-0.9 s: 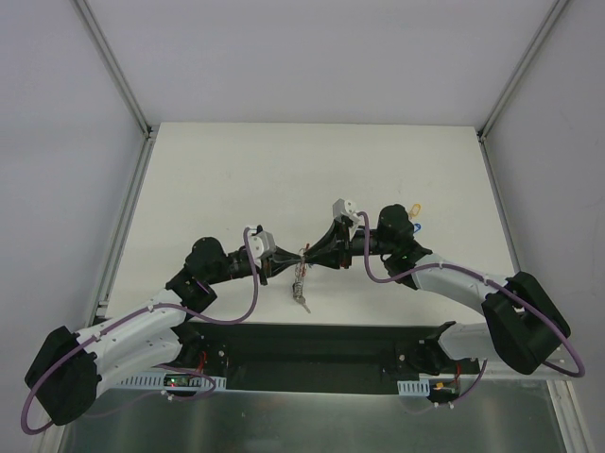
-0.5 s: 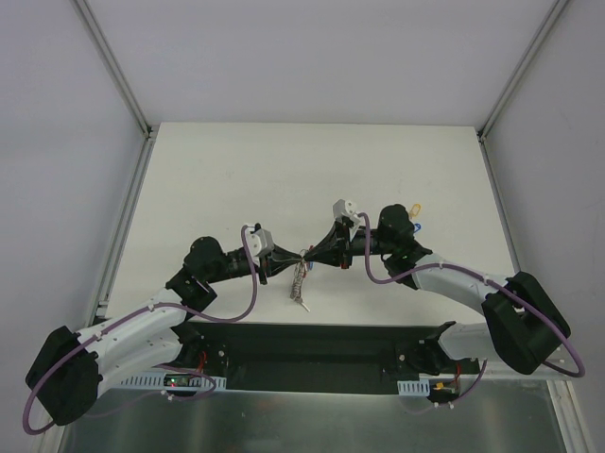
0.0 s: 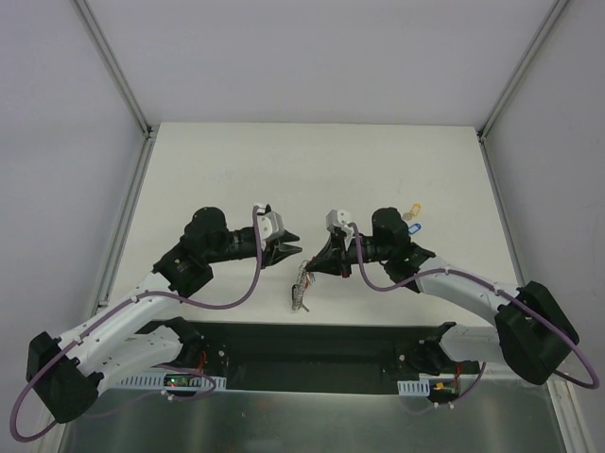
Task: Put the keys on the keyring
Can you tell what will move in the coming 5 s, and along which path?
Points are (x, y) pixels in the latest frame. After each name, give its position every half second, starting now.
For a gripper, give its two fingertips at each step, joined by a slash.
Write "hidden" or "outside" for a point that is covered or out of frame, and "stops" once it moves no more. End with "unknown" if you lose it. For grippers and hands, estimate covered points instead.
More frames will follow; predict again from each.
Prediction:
red-handled metal keyring with tagged keys: (302, 283) (302, 285) (302, 285) (302, 285) (302, 284) (304, 278) (306, 270) (306, 268) (304, 269) (302, 274) (300, 280)
robot's left gripper: (301, 239)/(303, 247) (302, 254)/(303, 263) (306, 258)/(307, 265) (306, 261)/(307, 267) (308, 265)/(308, 265) (305, 265)/(305, 265) (303, 253)/(303, 253) (304, 251)/(304, 251) (304, 251)/(304, 251) (304, 252)/(304, 252) (309, 259)/(309, 260)
robot's right gripper: (306, 267)/(306, 267) (306, 268)/(306, 268) (305, 268)/(305, 268) (306, 268)/(306, 268) (306, 266)/(306, 266) (313, 255)/(315, 246) (310, 257)/(311, 249) (309, 252)/(310, 244) (308, 253)/(308, 247) (307, 253)/(307, 253) (306, 257)/(306, 257)

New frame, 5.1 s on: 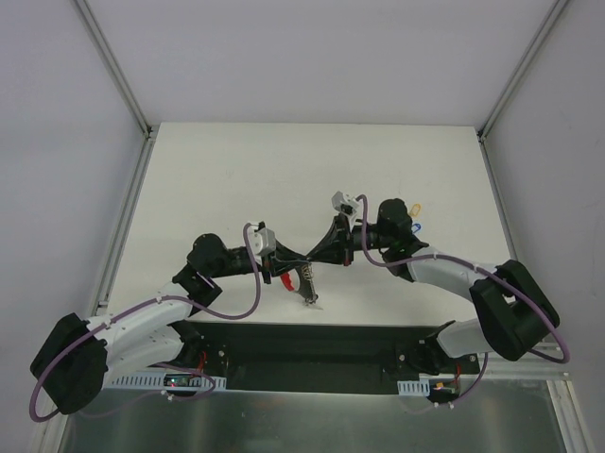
red-handled metal keyring with tagged keys: (300, 280) (296, 269) (293, 252) (281, 241) (278, 223) (301, 196) (306, 224) (302, 233) stops
robot's left gripper: (309, 260)/(309, 260) (302, 253)/(302, 254) (294, 231)/(294, 231) (281, 212)/(282, 213) (278, 195)/(279, 195) (301, 169)/(301, 169) (289, 222)/(289, 223) (275, 215)/(285, 219) (241, 202)/(271, 205) (185, 198)/(220, 198) (163, 216)/(202, 216)
robot's right gripper: (306, 256)/(306, 256) (319, 237)/(326, 229) (351, 218)/(381, 210) (391, 212)/(425, 216) (413, 227)/(448, 233) (424, 236)/(459, 242) (415, 241)/(451, 244) (413, 242)/(448, 244) (423, 244)/(459, 248) (464, 252)/(504, 265) (474, 259)/(514, 274)

